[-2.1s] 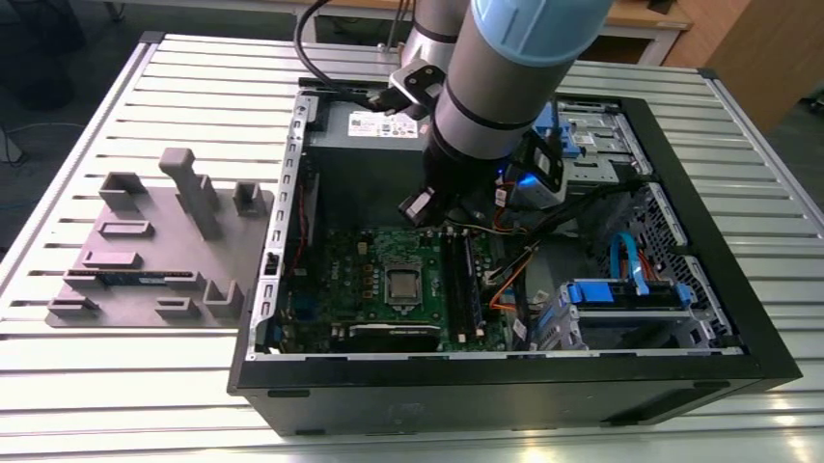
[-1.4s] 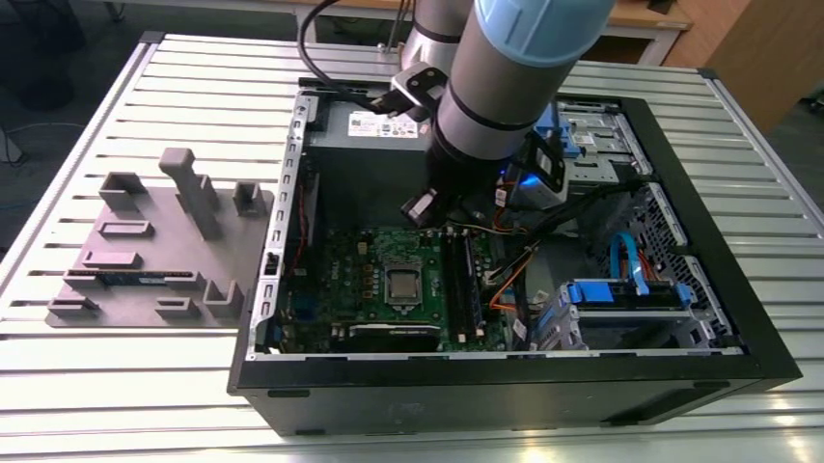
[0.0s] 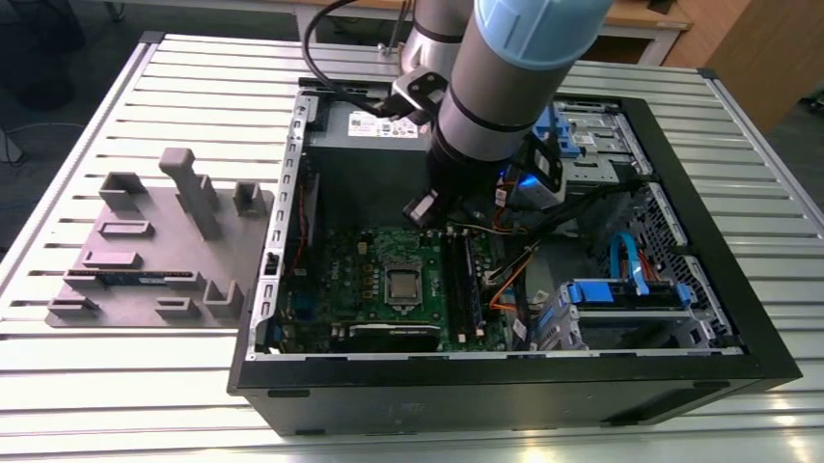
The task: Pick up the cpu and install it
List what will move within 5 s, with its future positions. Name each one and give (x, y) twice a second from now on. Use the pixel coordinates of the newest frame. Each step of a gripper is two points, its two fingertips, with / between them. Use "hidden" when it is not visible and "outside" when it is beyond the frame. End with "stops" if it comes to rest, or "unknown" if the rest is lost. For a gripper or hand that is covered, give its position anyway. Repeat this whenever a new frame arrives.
gripper: (441, 226)/(440, 226) (441, 231)/(440, 232) (440, 236)/(440, 236) (440, 238)/(440, 238) (440, 240)/(440, 241) (440, 244)/(440, 245) (441, 250)/(440, 250) (441, 255)/(441, 256) (441, 261)/(441, 261) (441, 264)/(441, 265) (441, 267)/(441, 267)

